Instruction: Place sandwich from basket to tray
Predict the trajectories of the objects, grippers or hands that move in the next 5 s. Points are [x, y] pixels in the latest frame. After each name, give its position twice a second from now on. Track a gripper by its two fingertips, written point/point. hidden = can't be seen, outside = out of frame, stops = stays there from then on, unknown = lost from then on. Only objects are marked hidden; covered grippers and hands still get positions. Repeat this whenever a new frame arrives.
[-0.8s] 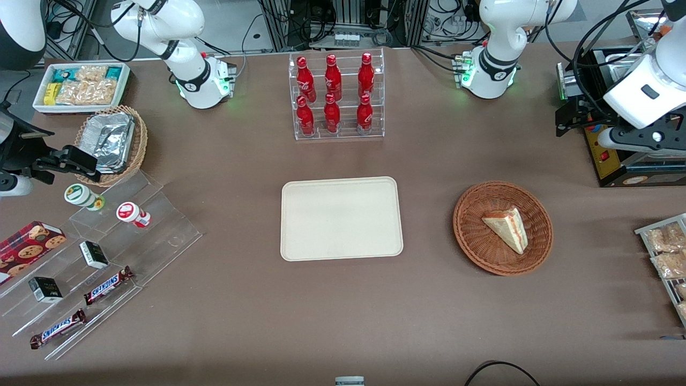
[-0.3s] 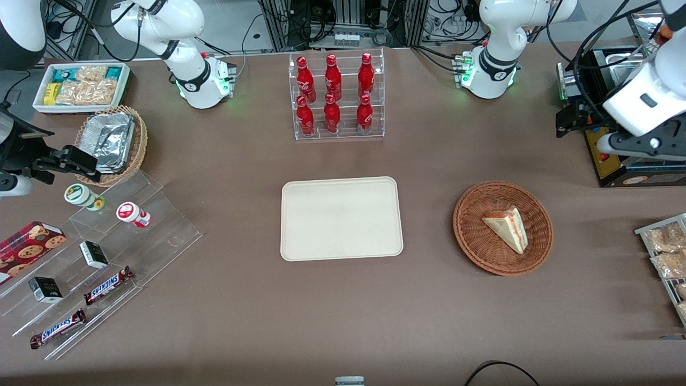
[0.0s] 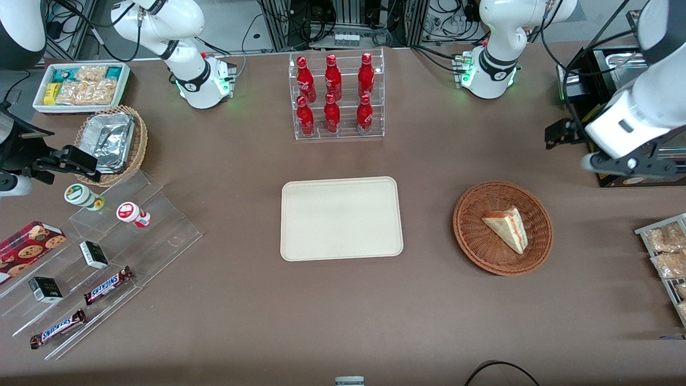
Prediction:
triangular sandwich: [508, 228] [508, 228] [508, 228] [508, 228] [508, 228] [508, 228] [508, 228] [508, 228] [510, 228] [484, 226] [433, 227]
gripper: [549, 146]/[593, 151] [527, 178]/[565, 182] [516, 196]/[550, 199] [513, 208]/[545, 205] [512, 224]/[536, 208] [511, 226]/[531, 207] [504, 232]/[523, 212] [503, 229]/[514, 215] [509, 224]/[514, 217] [481, 220]/[485, 217] [432, 215]/[437, 214]

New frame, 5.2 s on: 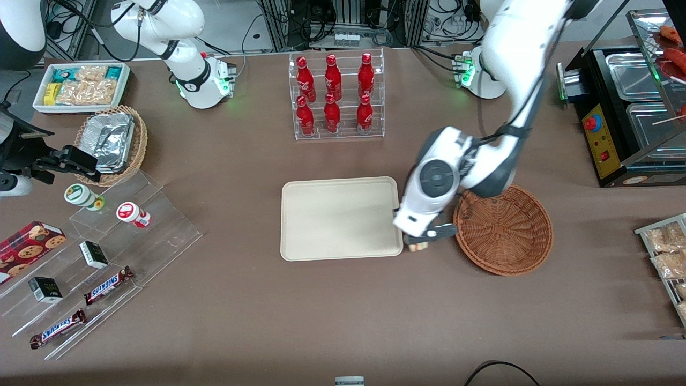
triangular sandwich: [416, 227] [369, 223] [347, 221] stops
gripper: [412, 217]/[417, 215] [368, 213]/[373, 212] [344, 210]/[349, 209] [340, 211]/[345, 210] [336, 213]/[348, 210] [323, 211]/[352, 204] [329, 201]/[361, 195] [377, 210]/[413, 207] [462, 211]/[500, 215] [537, 178]/[579, 182] [577, 144]/[625, 144]

